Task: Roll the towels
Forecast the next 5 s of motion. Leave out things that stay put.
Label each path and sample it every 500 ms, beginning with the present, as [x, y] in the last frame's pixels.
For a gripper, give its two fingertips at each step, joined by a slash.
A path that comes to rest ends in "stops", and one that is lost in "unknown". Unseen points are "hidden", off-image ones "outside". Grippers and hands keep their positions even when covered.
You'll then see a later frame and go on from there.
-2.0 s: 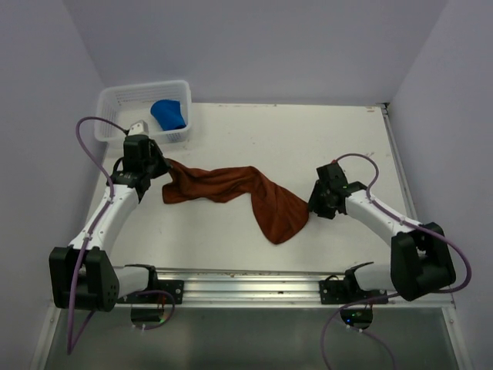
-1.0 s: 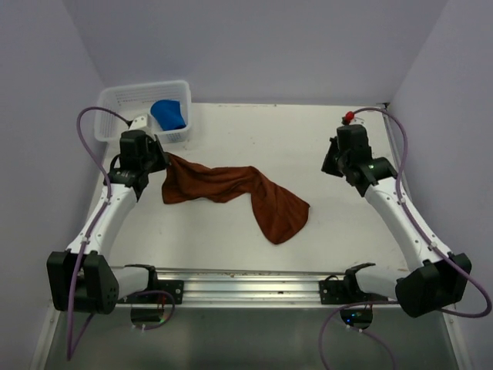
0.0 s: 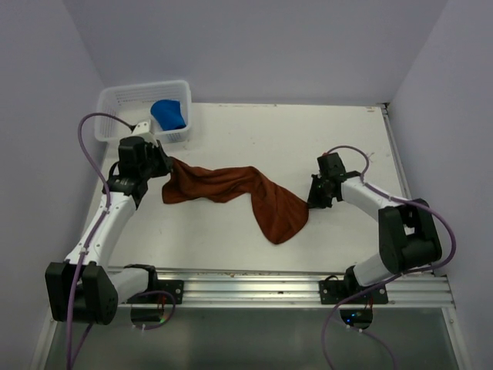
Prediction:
brown towel: [243, 193] [245, 185] [238, 186] [246, 199] [251, 208] [253, 204] [254, 191] [253, 188] [253, 188] [253, 194] [253, 197]
robot's left gripper: [171, 160]/[171, 160] [164, 154]/[164, 154] [140, 146]/[140, 146] [124, 159]/[124, 159] [119, 173]/[119, 173] [144, 164]/[144, 164] [158, 149]/[158, 149] [163, 143]/[163, 143] [160, 153]/[160, 153] [158, 167]/[158, 167] [158, 172]/[158, 172]
robot's right gripper: [307, 206]/[308, 206] [325, 166]/[325, 166] [353, 167]/[353, 167] [367, 174]/[367, 174] [384, 190]/[384, 190] [359, 172]/[359, 172] [353, 153]/[353, 153] [348, 149]/[348, 149] [350, 167]/[350, 167] [354, 181]/[354, 181] [354, 197]/[354, 197]

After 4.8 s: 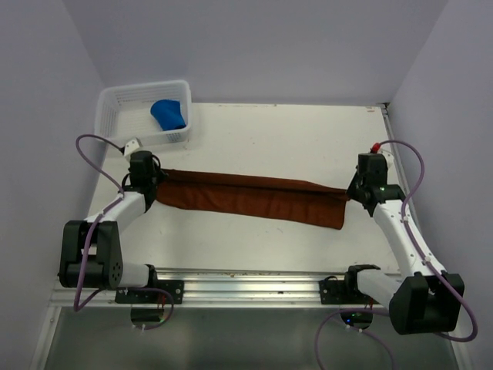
brown towel: [253, 197] [253, 197] [252, 197] [252, 197] [252, 197] [252, 197] [252, 197] [269, 199] [261, 199] [254, 195] [237, 194]
robot's left gripper: [158, 171]/[158, 171] [158, 181]/[158, 181] [153, 187]/[159, 183] [147, 184]/[151, 181] [148, 177]/[152, 173] [169, 184]/[169, 184] [171, 189]/[171, 189] [171, 173]/[171, 173] [175, 194]/[175, 194] [177, 195]/[177, 195] [179, 198]/[179, 198]
robot's right gripper: [355, 192]/[355, 192] [352, 204]/[352, 204] [345, 210]/[355, 215] [344, 210]/[352, 214] [338, 216]/[348, 222] [335, 221]/[345, 227] [339, 224]/[339, 225] [366, 211]/[366, 211] [348, 185]/[348, 185] [293, 163]/[293, 163] [230, 160]/[230, 160]

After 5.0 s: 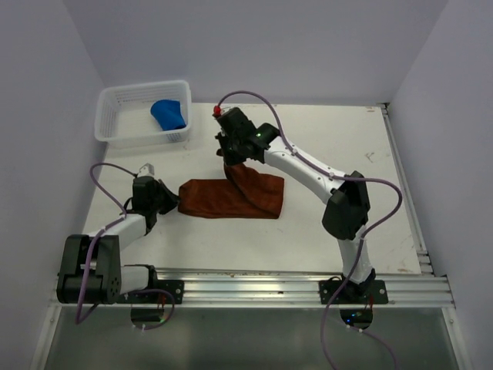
brown towel: [236, 193] [230, 197] [227, 197] stops
robot's left gripper: [179, 198]/[179, 198] [179, 198]/[179, 198] [180, 197]/[180, 197] [180, 197]/[180, 197] [175, 195]/[176, 195] [176, 190]/[183, 185] [186, 184]/[186, 184] [180, 179]/[180, 179] [174, 182]/[179, 180] [168, 182]/[181, 176] [182, 205]/[186, 204]
robot's right gripper: [227, 161]/[228, 161] [206, 177]/[206, 177] [196, 182]/[196, 182] [190, 200]/[190, 200] [190, 210]/[201, 205] [246, 168]/[253, 168] [261, 175]/[268, 176] [266, 182]/[273, 182] [264, 182]/[273, 182] [266, 178]/[277, 178] [269, 205]/[280, 204]

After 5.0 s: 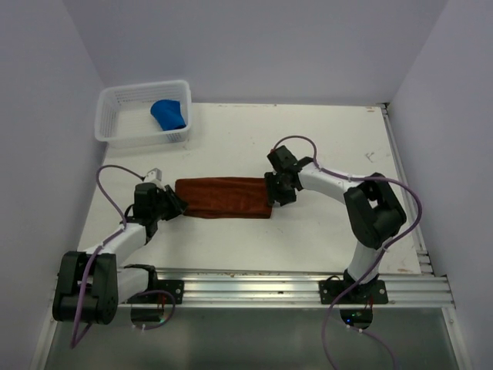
brown towel: [224, 197] [221, 201] [221, 202] [220, 203] [227, 206] [242, 210] [241, 209] [241, 209] [242, 209] stops
robot's left gripper: [182, 205]/[186, 204] [181, 209]/[181, 209] [181, 213]/[181, 213] [181, 215]/[181, 215] [170, 217]/[186, 206] [199, 172]/[218, 162] [269, 171]/[283, 168] [281, 184]/[293, 183] [282, 187]/[292, 186] [282, 187]/[288, 188] [286, 188]/[286, 188]
robot's right gripper: [269, 205]/[280, 204] [269, 211]/[280, 210] [263, 208]/[274, 208] [264, 216]/[268, 216] [272, 220]/[273, 220] [288, 222]/[288, 222] [288, 219]/[289, 219] [288, 217]/[288, 217] [288, 217]/[289, 217] [289, 217]/[289, 217] [293, 219]/[293, 219]

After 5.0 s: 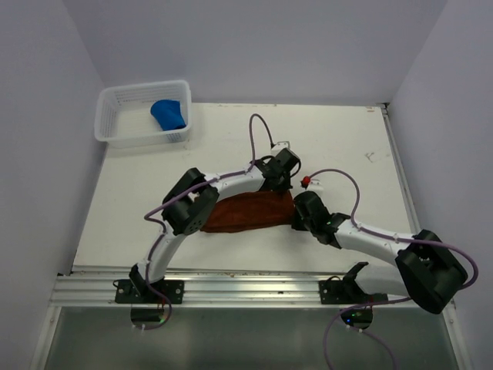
robot's left gripper: [286, 187]/[286, 187] [276, 189]/[276, 189] [285, 180]/[285, 180] [282, 182]/[282, 182] [278, 183]/[278, 183] [273, 185]/[273, 185] [273, 184]/[273, 184] [272, 184]/[272, 184] [272, 184]/[272, 184] [269, 183]/[269, 183] [261, 177]/[269, 177]
robot's right gripper: [292, 219]/[293, 219] [292, 219]/[292, 219] [292, 220]/[292, 219] [289, 219]/[289, 219] [279, 221]/[280, 221] [274, 223]/[277, 222] [282, 212]/[293, 212] [281, 215]/[291, 218] [274, 214]/[286, 218] [280, 219]/[281, 219] [281, 218]/[282, 218]

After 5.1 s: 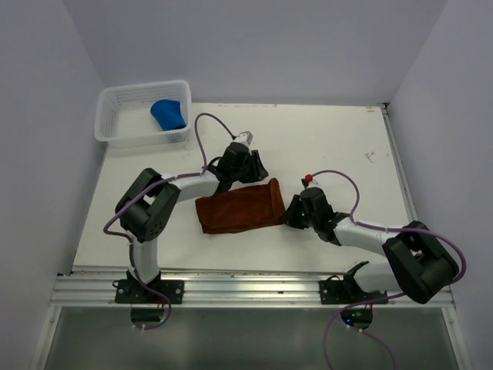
robot's left gripper: [259, 174]/[267, 173] [275, 172]/[283, 170] [276, 181]/[285, 180] [272, 182]/[281, 182] [266, 186]/[276, 185] [266, 185]/[276, 184] [268, 187]/[271, 187] [268, 188]/[268, 188] [271, 177]/[271, 177] [275, 174]/[275, 174] [272, 178]/[272, 178]

